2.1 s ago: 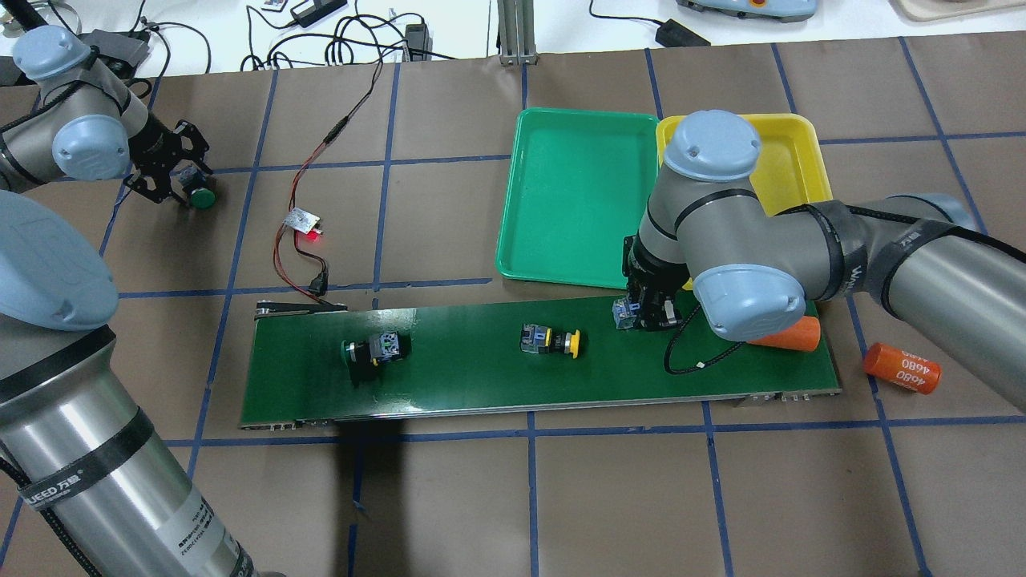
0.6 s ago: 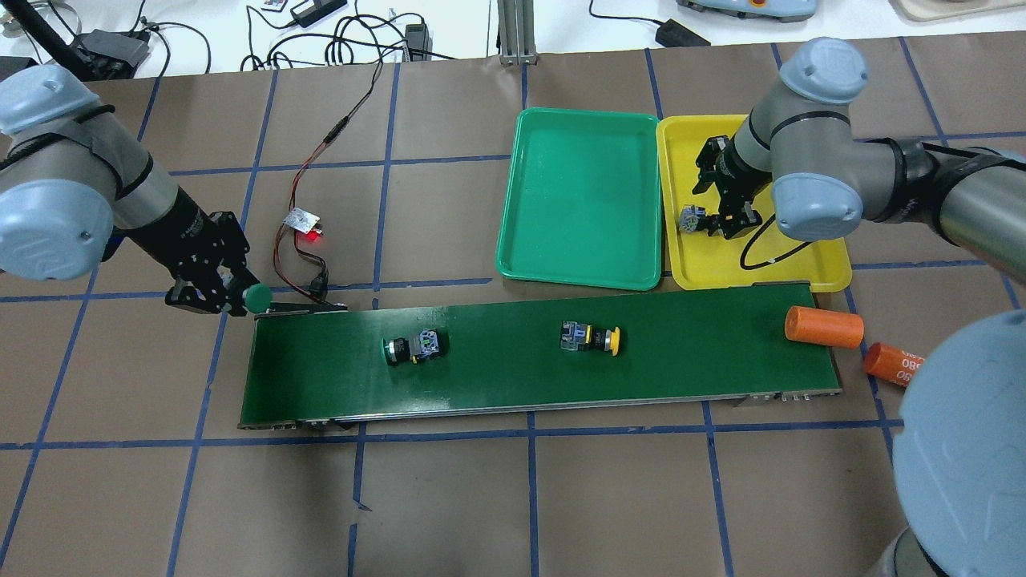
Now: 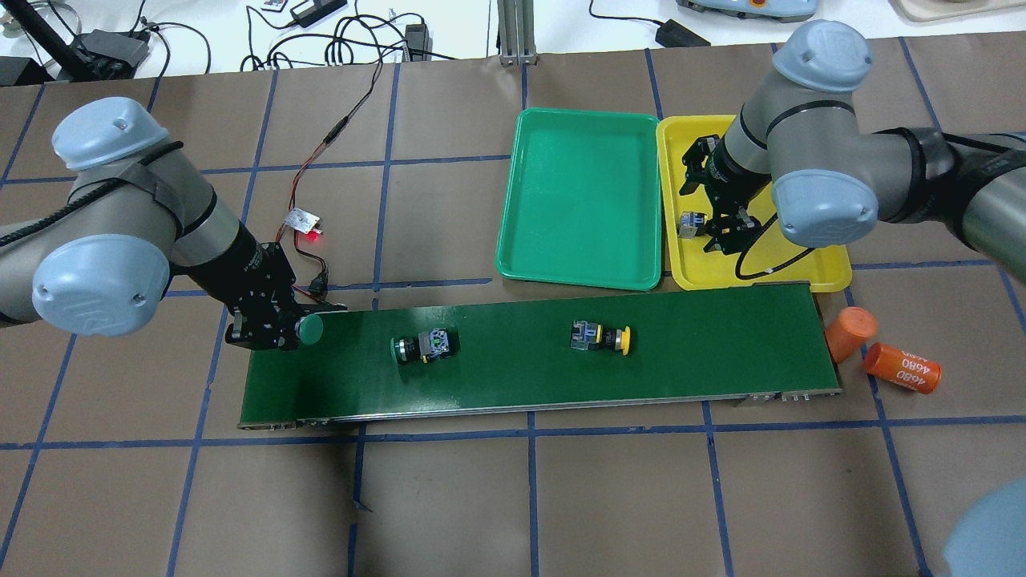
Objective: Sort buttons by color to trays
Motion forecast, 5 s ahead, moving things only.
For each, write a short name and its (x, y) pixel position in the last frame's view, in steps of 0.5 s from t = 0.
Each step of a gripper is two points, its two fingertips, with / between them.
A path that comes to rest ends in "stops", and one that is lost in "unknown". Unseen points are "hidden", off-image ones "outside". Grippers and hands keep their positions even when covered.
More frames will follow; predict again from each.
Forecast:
green push button: (293, 327) (325, 347) (341, 351) (352, 349) (363, 349) (375, 348) (384, 348) (398, 346) (410, 346) (422, 346) (435, 345)
green push button: (422, 346) (439, 345) (451, 345) (464, 345) (473, 343) (488, 343) (498, 342) (512, 341) (523, 341) (536, 340) (549, 339)
yellow push button: (601, 338) (617, 337) (631, 336) (643, 333) (653, 333) (665, 331) (670, 312) (723, 242) (747, 218) (755, 212) hidden
robot's left gripper: (304, 353)/(309, 326) (328, 367)/(331, 341) (322, 365)/(327, 316) (295, 298)/(300, 236) (195, 237)/(236, 176) (220, 227)/(289, 188) (252, 225)/(323, 203) (228, 209)/(303, 199) (218, 204)/(295, 199) (217, 214)/(294, 209) (212, 220)/(290, 218)
robot's right gripper: (690, 204)/(714, 258) (689, 257)/(713, 317) (658, 286)/(679, 345) (649, 298)/(670, 354) (646, 302)/(667, 356) (649, 316)/(662, 348) (662, 296)/(669, 316) (709, 233)/(718, 251) (748, 206)/(759, 222) (742, 182)/(765, 221) (736, 181)/(771, 231)

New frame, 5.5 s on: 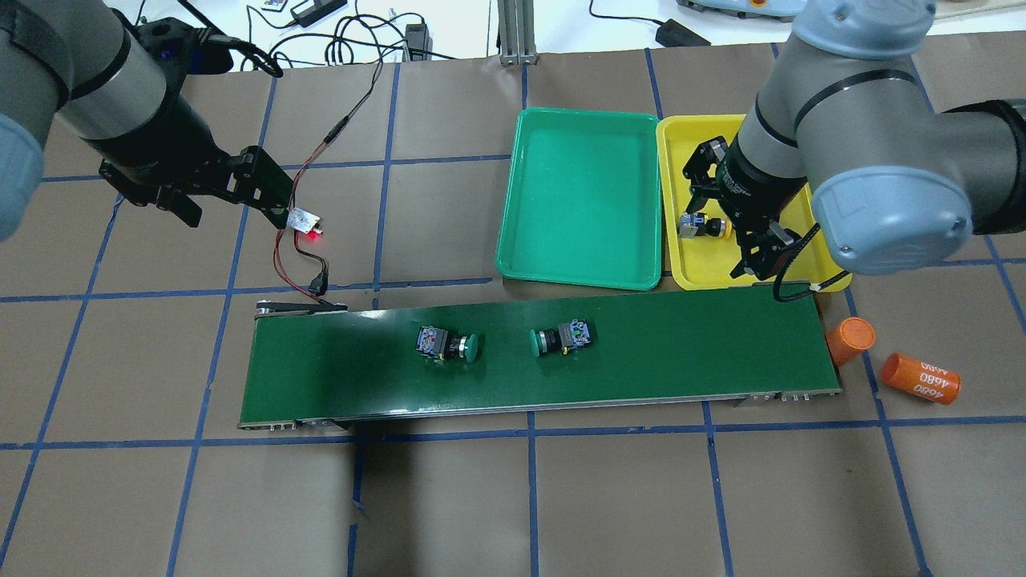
green push button: (447, 345) (459, 343) (472, 343) (482, 341) (496, 341) (512, 340) (524, 339) (537, 338) (549, 338) (561, 338) (575, 336)
green push button: (561, 338) (573, 338) (586, 337) (596, 337) (608, 335) (626, 335) (633, 333) (640, 332) (632, 293) (621, 247) (590, 224)
robot's left gripper: (203, 221)/(282, 222) (199, 217)/(279, 217) (200, 221)/(280, 220) (207, 217)/(288, 210) (228, 225)/(308, 221) (224, 220)/(303, 216) stops
robot's right gripper: (699, 211)/(739, 270) (679, 238)/(721, 294) (670, 271)/(711, 325) (649, 280)/(685, 336) (644, 289)/(677, 344) (643, 291)/(675, 344) (643, 300)/(674, 350) (649, 317)/(663, 341) (653, 299)/(667, 323) (632, 233)/(644, 255) (607, 197)/(630, 239)

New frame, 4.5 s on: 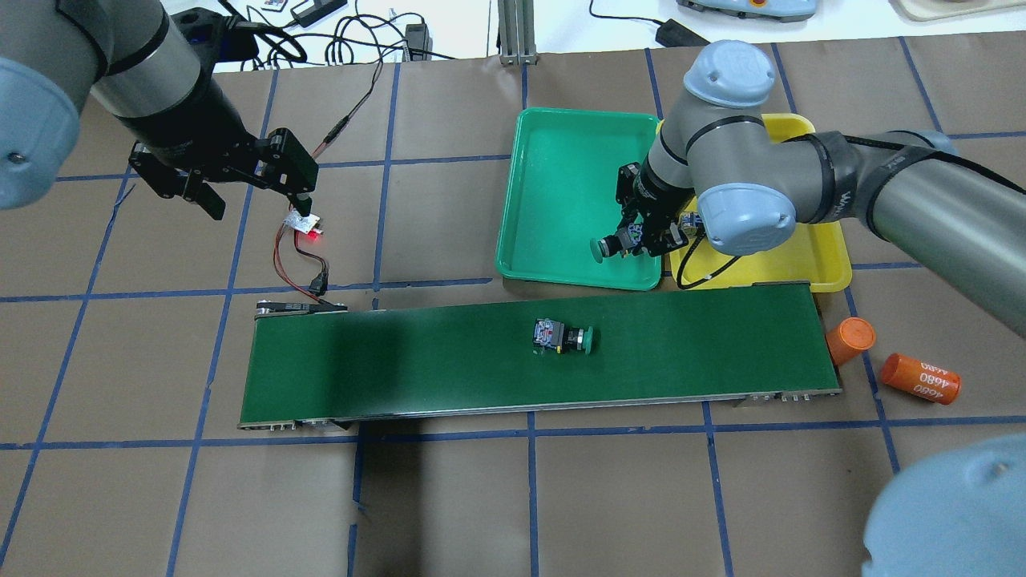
green push button: (563, 338) (576, 336) (589, 335) (604, 335) (614, 334) (628, 337) (642, 340) (647, 328) (646, 290) (635, 278) (625, 266)
green push button: (620, 242) (590, 224) stops
robot's right gripper: (628, 229)/(641, 251) (607, 195)/(631, 239) (621, 213)/(651, 267) (638, 281)/(664, 340) (635, 302)/(659, 358) (632, 311)/(656, 365) (633, 323)/(655, 374) (637, 317)/(649, 343) (635, 264)/(648, 290) (623, 216)/(635, 241) (617, 200)/(629, 224)

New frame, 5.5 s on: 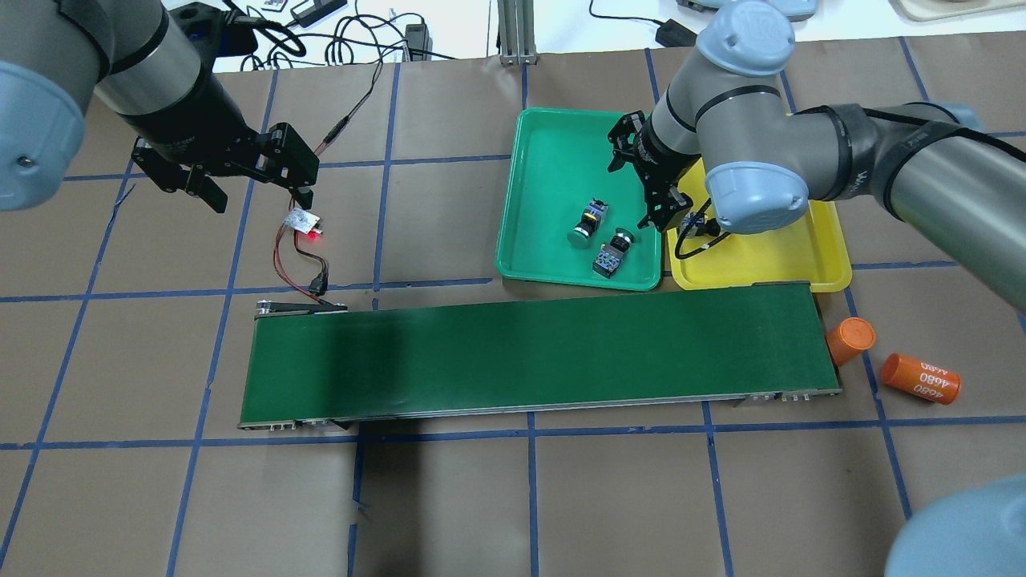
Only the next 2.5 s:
robot's right gripper: (618, 170)/(645, 222) (646, 182)/(700, 226) (716, 221)/(801, 243) (726, 254)/(812, 257) (733, 257)/(822, 258) (736, 262)/(825, 262)

